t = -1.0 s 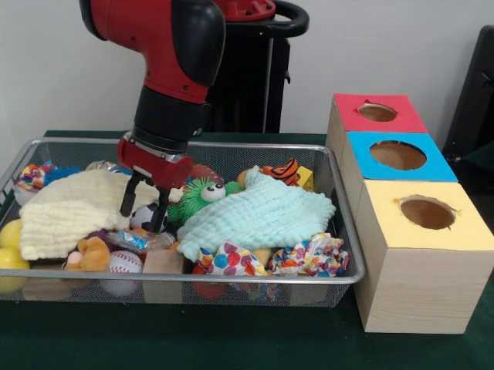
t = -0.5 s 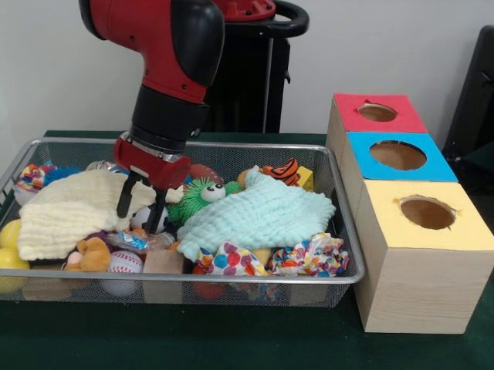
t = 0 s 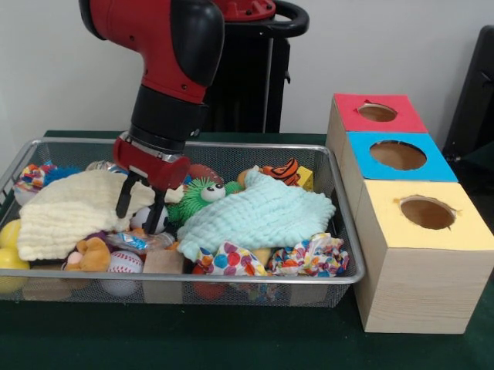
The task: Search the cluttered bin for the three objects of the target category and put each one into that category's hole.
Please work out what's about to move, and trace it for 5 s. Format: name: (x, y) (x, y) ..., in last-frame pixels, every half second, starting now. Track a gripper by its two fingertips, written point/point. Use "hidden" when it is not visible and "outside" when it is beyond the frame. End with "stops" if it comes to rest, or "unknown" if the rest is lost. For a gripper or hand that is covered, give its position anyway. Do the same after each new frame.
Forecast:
gripper: (142, 227)/(120, 215) (142, 227)/(120, 215) (150, 216)/(128, 204) (181, 213)/(159, 200) (190, 211)/(170, 196) (176, 208)/(159, 192) (165, 208)/(149, 191) (161, 209)/(145, 192) (152, 208)/(136, 191) (150, 211)/(135, 193) (155, 222)/(139, 204)

